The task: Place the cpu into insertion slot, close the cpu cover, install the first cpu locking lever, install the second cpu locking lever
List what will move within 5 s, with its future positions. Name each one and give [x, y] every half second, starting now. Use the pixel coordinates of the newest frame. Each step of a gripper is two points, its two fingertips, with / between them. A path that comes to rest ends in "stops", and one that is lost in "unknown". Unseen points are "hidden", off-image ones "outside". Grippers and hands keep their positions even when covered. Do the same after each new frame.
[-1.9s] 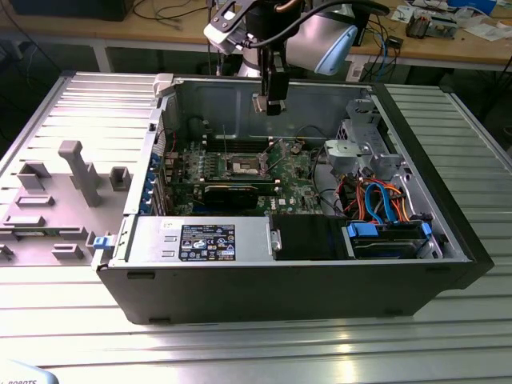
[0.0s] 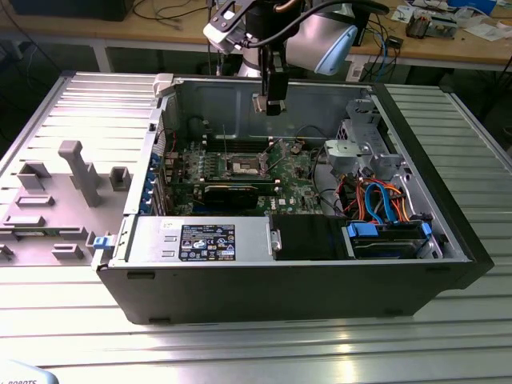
silver square CPU chip: [269, 103] [269, 103] [269, 103] [269, 103] [268, 107] [267, 110] [265, 115] [264, 116] [262, 120] [259, 124] [257, 129]
gripper: [271, 123]/[268, 107] [271, 123]/[268, 107] [271, 123]/[268, 107] [271, 123]/[268, 107] [271, 123]/[268, 107] [268, 129]/[265, 112] [266, 133]/[264, 117] [264, 134]/[263, 118] [263, 137]/[262, 121] [259, 143]/[258, 126] [254, 146]/[253, 130]

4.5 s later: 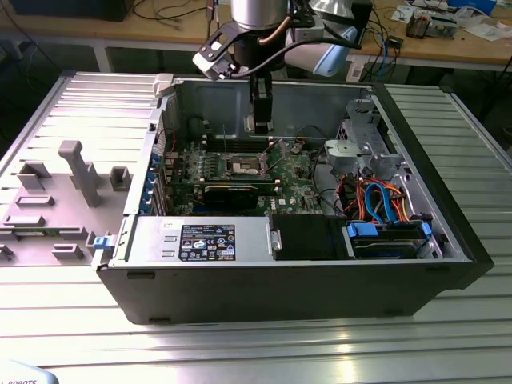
silver square CPU chip: [259, 124] [257, 129] [254, 134] [251, 138] [250, 141] [250, 144] [249, 148] [249, 152] [248, 156] [246, 159] [246, 161]
gripper: [259, 143]/[258, 126] [254, 146]/[253, 130] [252, 151]/[251, 135] [251, 157]/[249, 141] [250, 160]/[249, 144] [250, 161]/[248, 145] [249, 164]/[248, 147] [249, 168]/[248, 151] [247, 171]/[246, 154] [246, 175]/[245, 158] [245, 178]/[244, 162]

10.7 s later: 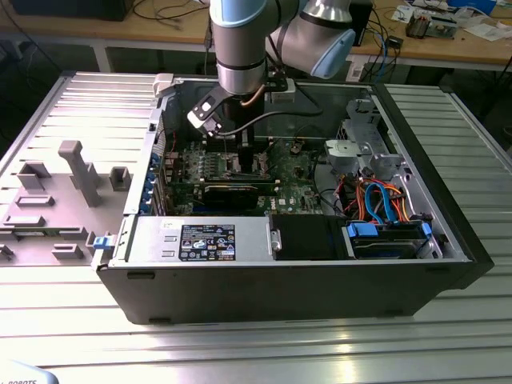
gripper: [244, 179]/[244, 161] [244, 176]/[244, 157] [244, 174]/[244, 155] [244, 172]/[244, 159] [244, 167]/[244, 164] stops

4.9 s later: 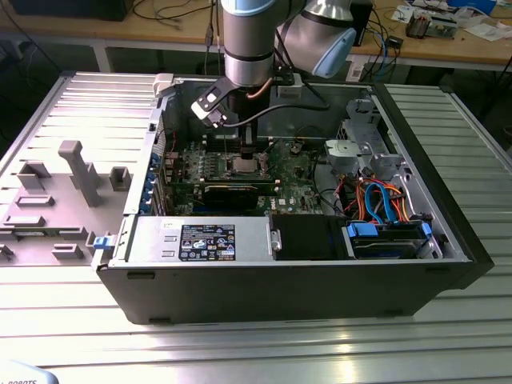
gripper: [245, 166]/[245, 166] [245, 166]/[245, 166] [245, 165]/[245, 165] [245, 163]/[245, 162] [245, 161]/[245, 161] [246, 161]/[246, 161] [246, 159]/[246, 159] [246, 154]/[246, 154] [246, 152]/[246, 151] [247, 149]/[247, 149] [247, 145]/[247, 145]

